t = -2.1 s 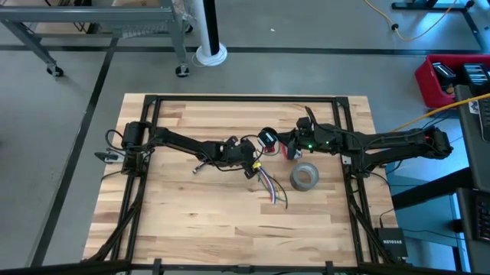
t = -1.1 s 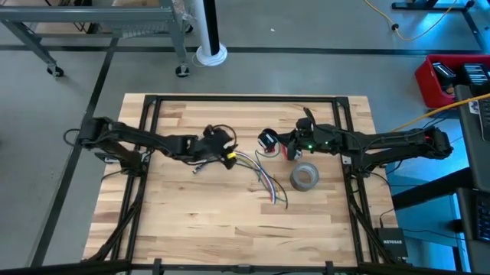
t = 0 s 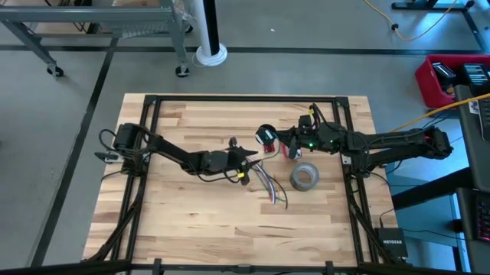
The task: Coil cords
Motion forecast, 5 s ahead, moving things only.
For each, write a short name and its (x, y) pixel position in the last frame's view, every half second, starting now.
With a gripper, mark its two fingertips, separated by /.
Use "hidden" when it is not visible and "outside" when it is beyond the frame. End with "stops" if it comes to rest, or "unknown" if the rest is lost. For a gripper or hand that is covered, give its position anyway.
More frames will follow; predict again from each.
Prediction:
light green cord: (266, 155) (266, 156) (266, 156) (266, 155) (264, 151) (259, 147) (256, 144) (258, 143) (260, 141) stops
robot's left gripper: (258, 153)/(261, 160) (258, 161)/(260, 168) (261, 156)/(263, 163) (262, 159)/(264, 163) (260, 153)/(260, 153) (244, 138)/(244, 138) (246, 139)/(246, 139) (246, 129)/(246, 129) (254, 134)/(254, 134) (254, 142)/(254, 142) (261, 156)/(261, 156)

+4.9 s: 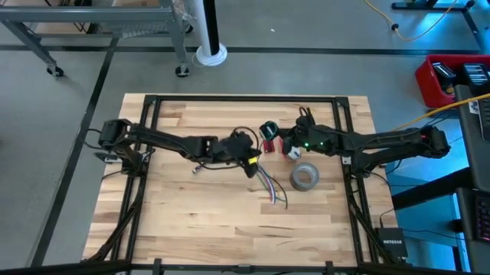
black spool: (269, 131) (264, 127) (263, 130) (263, 132) (262, 139) (267, 145) (275, 151) (280, 154) (277, 152) (273, 148) (268, 143)
light green cord: (263, 140) (262, 143) (260, 146) (255, 149) (247, 157) (243, 161) (246, 159) (253, 155) (257, 153) (260, 151) (260, 148)
robot's left gripper: (261, 151)/(261, 151) (260, 163)/(260, 163) (259, 159)/(259, 159) (254, 162)/(254, 162) (235, 159)/(235, 159) (233, 152)/(233, 152) (236, 154)/(236, 154) (245, 150)/(245, 150) (255, 142)/(255, 142) (262, 144)/(262, 144) (263, 152)/(263, 152)
robot's right gripper: (275, 130)/(275, 130) (271, 126)/(271, 125) (269, 129)/(269, 128) (269, 128)/(269, 128) (268, 137)/(268, 137) (273, 144)/(273, 144) (280, 149)/(280, 149) (287, 152)/(287, 152) (286, 153)/(287, 153) (282, 148)/(282, 148) (269, 139)/(269, 139)

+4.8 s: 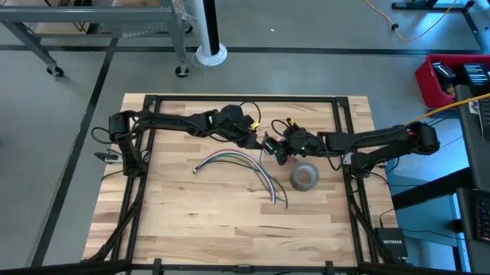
black spool: (270, 146) (264, 139) (257, 131) (257, 131) (256, 131) (255, 131) (255, 133) (253, 132) (253, 132) (255, 134) (258, 140)
light green cord: (262, 150) (258, 146) (255, 141) (253, 140) (250, 140) (248, 140) (247, 140) stops
robot's left gripper: (262, 149)/(262, 149) (264, 154)/(264, 154) (258, 146)/(258, 146) (253, 141)/(253, 141) (247, 132)/(248, 132) (247, 135)/(247, 136) (243, 135)/(245, 140) (237, 138)/(240, 142) (234, 139)/(237, 142) (233, 137)/(233, 137) (231, 133)/(231, 133)
robot's right gripper: (275, 144)/(275, 144) (265, 135)/(265, 135) (261, 131)/(261, 131) (261, 132)/(261, 132) (261, 131)/(261, 131) (261, 132)/(261, 132) (260, 132)/(260, 132) (258, 132)/(259, 132) (260, 130)/(260, 130) (261, 133)/(261, 133) (264, 140)/(264, 140)

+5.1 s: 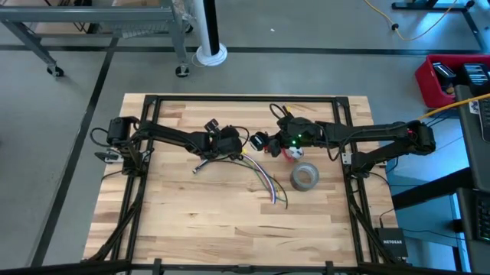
black spool: (259, 141) (263, 146) (265, 144) (267, 142) (267, 142) (268, 143) (265, 141) (261, 138) (257, 134) (255, 131) (255, 131)
light green cord: (245, 143) (247, 147) (249, 146) (251, 144) (254, 142) (258, 139) (259, 139) (259, 140) (259, 142) (257, 140) (256, 139)
robot's left gripper: (230, 132)/(230, 132) (238, 132)/(238, 132) (236, 133)/(236, 133) (239, 141)/(239, 141) (233, 136)/(233, 136) (245, 134)/(245, 134) (257, 140)/(257, 140) (259, 148)/(259, 148) (260, 149)/(260, 149) (256, 144)/(256, 144) (255, 144)/(255, 144)
robot's right gripper: (264, 141)/(264, 141) (268, 144)/(268, 144) (267, 146)/(267, 146) (272, 141)/(272, 141) (269, 144)/(269, 144) (272, 144)/(272, 144) (269, 139)/(270, 139) (263, 136)/(263, 136) (259, 131)/(259, 131) stops

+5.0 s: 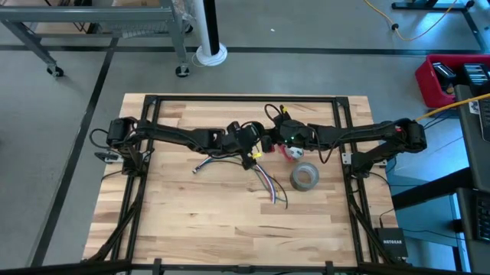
black spool: (255, 131) (254, 131) (253, 131) (253, 131) (253, 131) (253, 131) (256, 131) (275, 136) (289, 149) (280, 153) (272, 152)
light green cord: (256, 139) (256, 138) (256, 138) (256, 137) (254, 137) (257, 140) (261, 141) (280, 144) (295, 154) (287, 154) (278, 153)
robot's left gripper: (255, 144)/(255, 144) (254, 145)/(255, 147) (254, 145)/(256, 147) (252, 149)/(252, 149) (240, 154)/(240, 154) (210, 153)/(210, 153) (203, 154)/(204, 154) (190, 144)/(190, 144) (191, 161)/(191, 161) (213, 162)/(213, 162) (236, 157)/(236, 157)
robot's right gripper: (260, 131)/(260, 131) (259, 130)/(259, 130) (259, 130)/(259, 130) (259, 130)/(259, 130) (259, 130)/(259, 130) (259, 130)/(259, 130) (260, 130)/(260, 130) (281, 133)/(281, 132) (297, 145)/(297, 145) (285, 152)/(285, 152) (274, 152)/(274, 152)

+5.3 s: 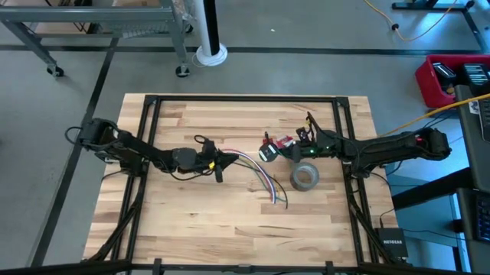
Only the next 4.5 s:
black spool: (268, 152) (267, 151) (267, 150) (269, 137) stops
light green cord: (274, 152) (273, 151) (273, 150) (278, 141) stops
robot's left gripper: (239, 157)/(239, 157) (239, 155)/(239, 155) (242, 151)/(245, 157) (256, 156)/(258, 162) (274, 155)/(277, 160) (281, 152)/(284, 158) (282, 154)/(285, 160) (283, 150)/(286, 156) (288, 153)/(290, 159) (287, 152)/(289, 156)
robot's right gripper: (274, 151)/(274, 151) (273, 150)/(273, 150) (273, 148)/(274, 148) (275, 135)/(275, 135) stops

